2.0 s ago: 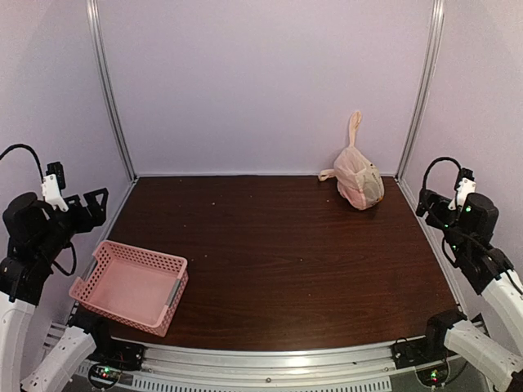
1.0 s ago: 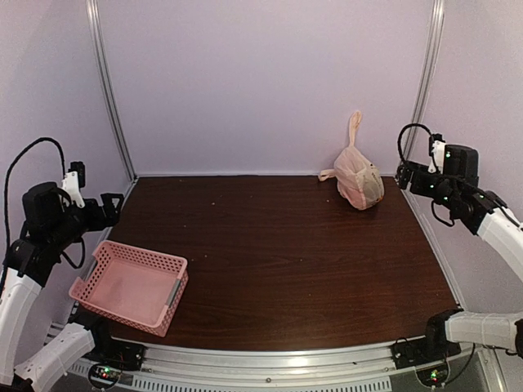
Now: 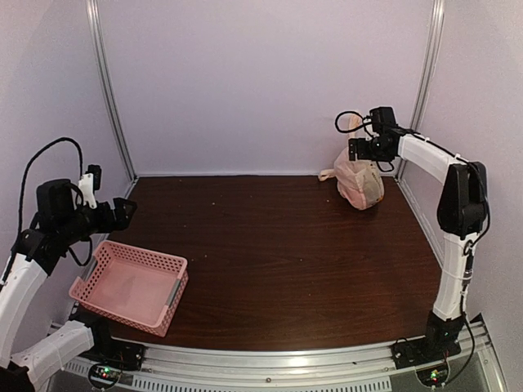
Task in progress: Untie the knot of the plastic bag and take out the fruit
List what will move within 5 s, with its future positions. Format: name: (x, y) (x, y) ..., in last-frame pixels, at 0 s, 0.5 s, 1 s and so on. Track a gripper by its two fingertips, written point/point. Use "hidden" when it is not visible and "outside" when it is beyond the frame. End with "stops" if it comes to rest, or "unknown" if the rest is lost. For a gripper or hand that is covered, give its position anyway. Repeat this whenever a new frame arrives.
pale pink plastic bag: (358, 175) (358, 175) (357, 175) (356, 175) (327, 160) (299, 189) (284, 233) (274, 268) (273, 271) (276, 275) (276, 274)
robot's left gripper: (110, 207)/(136, 205) (112, 209)/(138, 206) (113, 209)/(139, 207) (114, 210)/(139, 207) (126, 203)/(147, 205) (164, 204)/(176, 213) (197, 212)/(204, 224) (220, 227)/(224, 242) (244, 239)/(243, 258) (247, 246)/(244, 261) (251, 260)/(251, 261)
robot's right gripper: (350, 153)/(376, 154) (341, 153)/(365, 152) (344, 165)/(357, 164) (350, 159)/(350, 159) (339, 126)/(339, 126) (299, 148)/(299, 148) (275, 196)/(275, 196) (264, 230)/(264, 230) (263, 240)/(263, 240) (268, 237)/(268, 237) (271, 235)/(271, 235)

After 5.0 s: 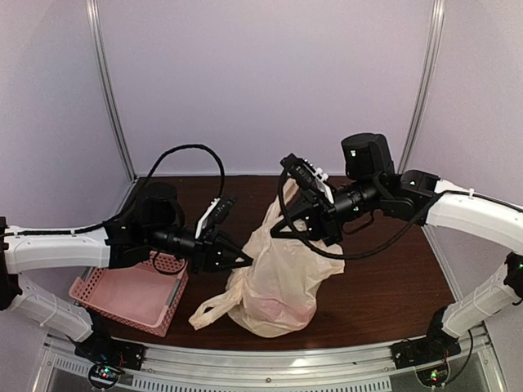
pale pink plastic bag: (279, 275) (251, 266) (256, 265) (260, 267) (264, 274) (264, 274) (263, 274) (263, 275) stops
robot's left gripper: (252, 260)/(252, 261) (236, 240)/(236, 240) (244, 238)/(244, 238) (249, 235)/(255, 241) (234, 230)/(247, 245) (238, 260)/(248, 274) (238, 256)/(250, 269) (238, 252)/(251, 266) (246, 257)/(254, 266) stops
robot's right gripper: (271, 235)/(271, 235) (298, 224)/(307, 213) (310, 214)/(331, 202) (314, 214)/(336, 205) (316, 212)/(338, 203) (302, 242)/(317, 227) (278, 262)/(297, 238) (267, 261)/(285, 233) (265, 270)/(281, 241) (260, 278)/(278, 250) (264, 271)/(279, 251)

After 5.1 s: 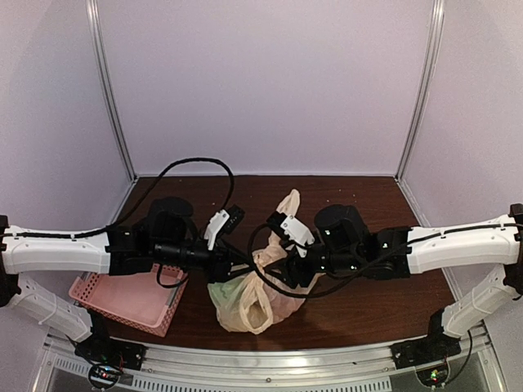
pale pink plastic bag: (262, 278) (263, 275) (266, 259) (266, 262) (266, 266) (265, 268) (265, 268) (264, 267) (264, 266) (268, 269) (268, 269)
robot's left gripper: (249, 260)/(255, 267) (253, 264)/(253, 264) (250, 237)/(250, 237) (246, 242)/(246, 242) (236, 241)/(236, 241) (233, 231)/(245, 241) (244, 229)/(265, 247) (239, 232)/(263, 250) (250, 240)/(255, 244) (257, 247)/(257, 248) (257, 249)/(257, 249)
robot's right gripper: (265, 270)/(278, 252) (273, 258)/(275, 256) (276, 233)/(276, 233) (280, 235)/(280, 235) (288, 238)/(288, 238) (288, 241)/(289, 240) (285, 241)/(289, 239) (285, 240)/(289, 238) (286, 239)/(293, 236) (286, 229)/(302, 219) (272, 241)/(288, 228)

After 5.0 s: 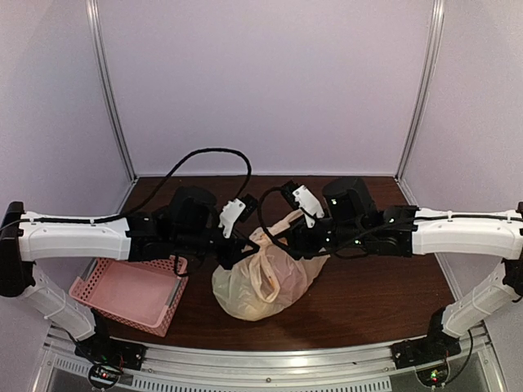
robot's right gripper: (272, 240)/(289, 227) (272, 240)/(279, 235) (278, 231)/(278, 231) (293, 226)/(293, 226) (298, 231)/(298, 231) (305, 213)/(319, 207) (288, 226)/(301, 215) (279, 232)/(295, 215) (280, 234)/(294, 219) (288, 231)/(289, 230) (296, 220)/(296, 220)

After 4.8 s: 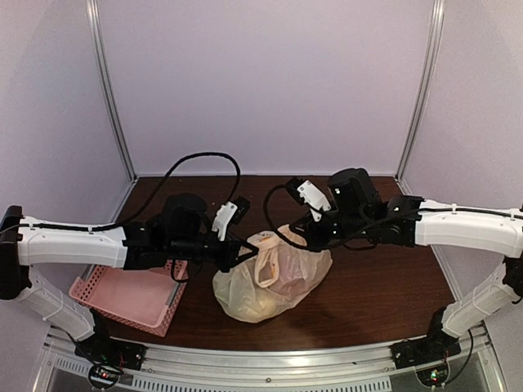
pale pink plastic bag: (271, 271) (274, 265) (274, 264) (274, 264) (273, 263) (273, 263) (273, 263) (278, 257) (282, 258) (283, 263) (284, 263)
robot's left gripper: (256, 250)/(256, 250) (252, 231)/(252, 231) (245, 243)/(246, 244) (237, 214)/(252, 227) (267, 231)/(274, 239) (261, 226)/(269, 234) (264, 232)/(264, 232) (258, 222)/(258, 222) (238, 222)/(238, 222) (232, 224)/(232, 224) (240, 227)/(240, 227)
robot's right gripper: (292, 227)/(292, 227) (308, 205)/(308, 205) (306, 220)/(306, 220) (306, 214)/(306, 214) (305, 214)/(305, 214) (304, 215)/(304, 215) (305, 217)/(305, 217) (317, 210)/(317, 210) (338, 222)/(338, 222) (339, 226)/(343, 226) (325, 191)/(345, 185)

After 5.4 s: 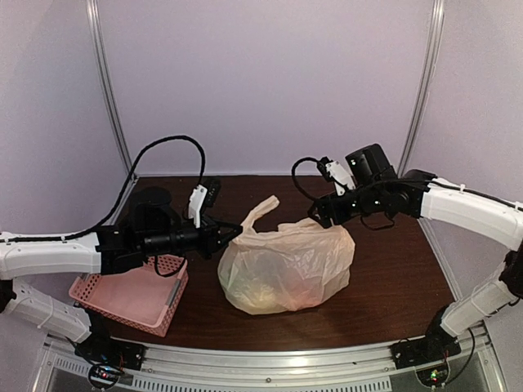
pale pink plastic bag: (284, 264) (284, 261) (284, 250) (285, 234) (279, 260) (280, 260) (280, 259) (281, 238) (281, 203) (274, 232) (271, 234)
robot's left gripper: (241, 228)/(241, 228) (241, 229)/(241, 229) (218, 208)/(218, 208) (215, 204)/(215, 204) (218, 239)/(220, 242) (200, 224)/(217, 235) (224, 208)/(245, 219) (244, 197)/(246, 198) (223, 142)/(223, 142) (222, 217)/(222, 217) (197, 225)/(205, 227)
robot's right gripper: (309, 214)/(332, 204) (311, 222)/(315, 220) (330, 178)/(330, 178) (353, 176)/(353, 176) (346, 226)/(351, 224) (348, 188)/(369, 185) (322, 211)/(339, 204) (323, 181)/(323, 181) (342, 106)/(342, 106) (323, 251)/(323, 251) (324, 257)/(340, 249)

